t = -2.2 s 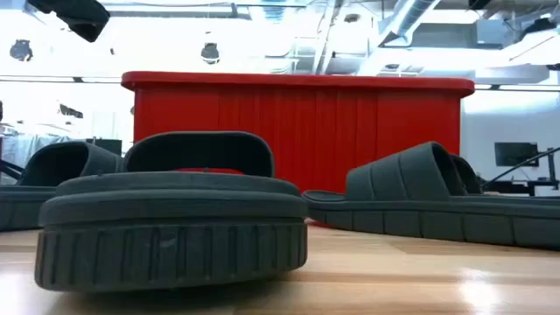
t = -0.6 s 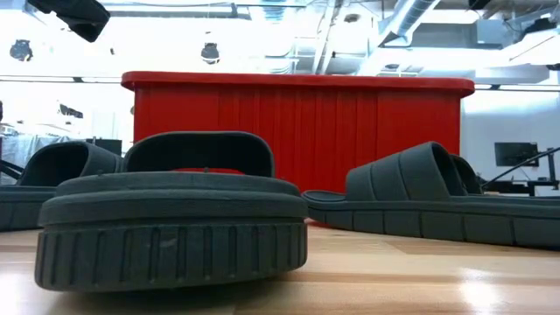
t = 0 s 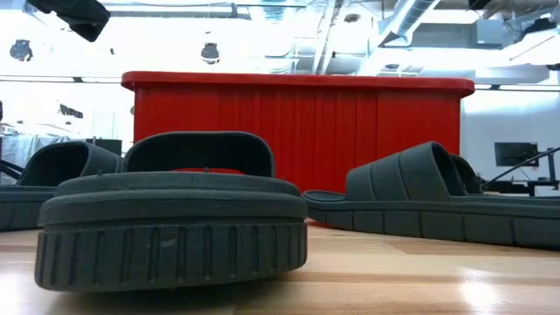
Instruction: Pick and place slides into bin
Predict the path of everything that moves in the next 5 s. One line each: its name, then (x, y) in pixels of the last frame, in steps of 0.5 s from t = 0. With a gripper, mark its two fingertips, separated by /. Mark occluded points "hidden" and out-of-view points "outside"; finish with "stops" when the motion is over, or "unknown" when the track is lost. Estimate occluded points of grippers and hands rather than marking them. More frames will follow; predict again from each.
robot's left gripper: (106, 22)/(106, 22) (108, 21)/(108, 21) (144, 4)/(144, 4) (136, 28)/(136, 28) outside outside outside outside outside outside outside

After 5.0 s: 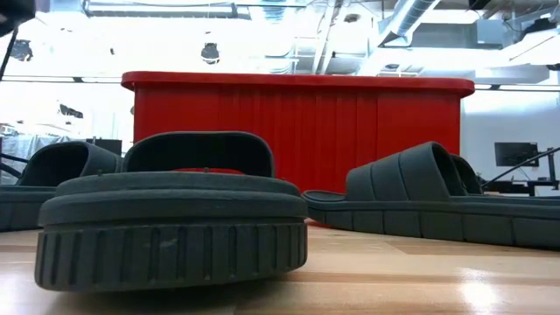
black slide sandal: (51, 187) (51, 187) (51, 187) (50, 187) (50, 185) (49, 184) (52, 163) (55, 138) (59, 112) hidden hidden

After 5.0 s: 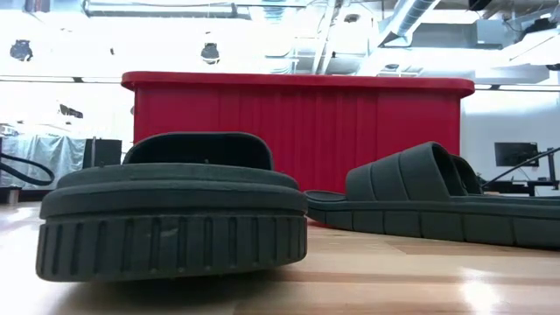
black slide sandal: hidden (248, 5) (233, 40) (227, 79) hidden hidden hidden hidden hidden hidden hidden
robot's left gripper: outside outside (231, 26)/(231, 26) (223, 66)/(222, 65) (219, 112)/(219, 112) (207, 143)/(207, 143) (208, 150)/(208, 150) (209, 150)/(207, 150) stops

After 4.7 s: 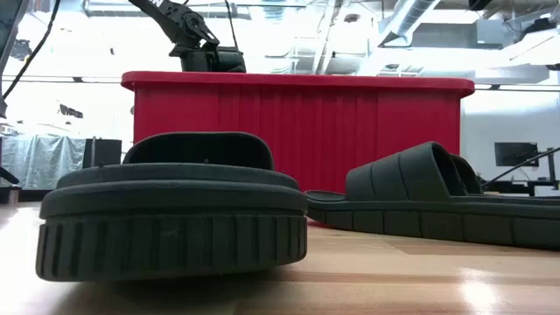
robot's left gripper: (208, 149)/(203, 150) (208, 149)/(203, 150) (213, 147)/(208, 147) (256, 43)/(253, 31) outside outside outside outside (142, 10)/outside (106, 33)/(68, 3) (111, 58)/(72, 27)

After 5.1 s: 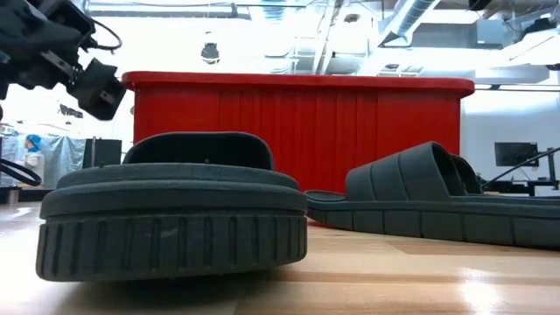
robot's left gripper: (116, 71)/(81, 42) (125, 104)/(100, 81) stops
robot's right gripper: outside outside outside outside outside outside (409, 17)/(409, 17) (453, 30)/(453, 30) (483, 59)/(467, 73) outside/(526, 100) outside

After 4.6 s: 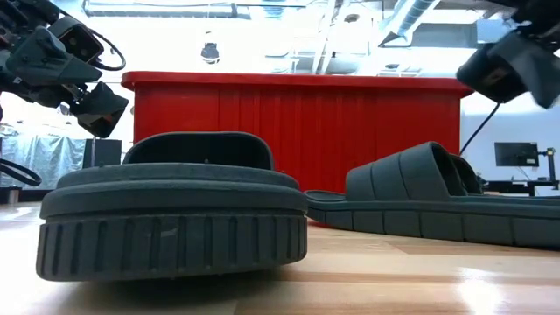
black slide sandal: (437, 201) (437, 201) (437, 201) (440, 193) (439, 195) (439, 195) (440, 195) (438, 196) (430, 195) (425, 171) (417, 125)
robot's right gripper: outside/(550, 103) outside outside outside outside outside outside outside outside outside (535, 87)/(535, 87)

